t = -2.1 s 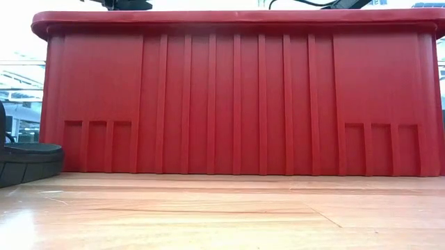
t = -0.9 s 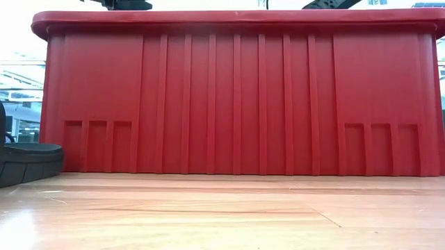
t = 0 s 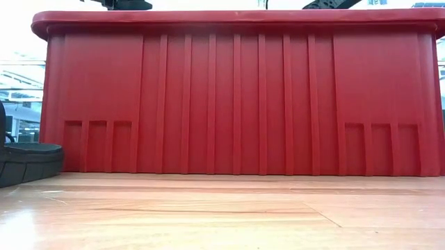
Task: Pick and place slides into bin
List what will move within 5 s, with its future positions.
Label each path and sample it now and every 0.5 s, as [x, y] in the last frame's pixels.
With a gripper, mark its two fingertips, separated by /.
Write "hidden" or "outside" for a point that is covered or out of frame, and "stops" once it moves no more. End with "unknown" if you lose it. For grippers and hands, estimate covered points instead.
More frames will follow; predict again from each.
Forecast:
right gripper: outside outside outside outside [242, 37]/[267, 43] [235, 3]/[264, 14] outside outside outside outside outside

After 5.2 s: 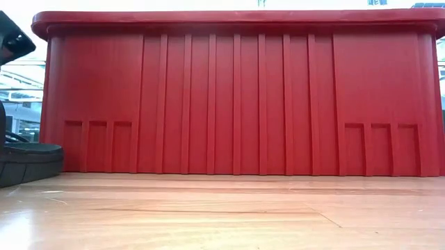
black slide sandal: [26, 159] [26, 158] [27, 151] [29, 136] [36, 93] [44, 36] hidden hidden hidden hidden [160, 4]
left gripper: [0, 87]/[0, 69] [0, 103]/[0, 88] [0, 107]/[0, 97] [0, 96]/[0, 87] [0, 75]/[0, 67] outside outside outside outside outside outside

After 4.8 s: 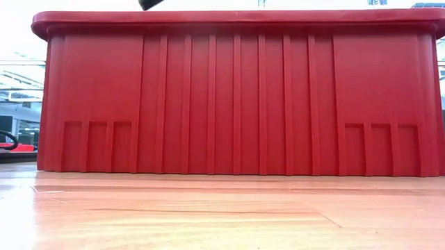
black slide sandal: [150, 3] [176, 5] [174, 7] hidden hidden hidden hidden hidden hidden hidden hidden
left gripper: outside outside [171, 28]/[163, 26] [177, 49]/[169, 49] outside outside outside outside outside outside outside

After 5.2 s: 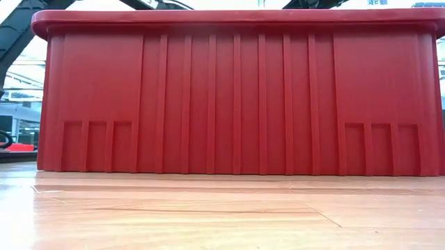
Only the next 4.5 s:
left gripper: outside [186, 42]/[161, 42] [181, 19]/[160, 22] outside outside outside outside outside outside outside

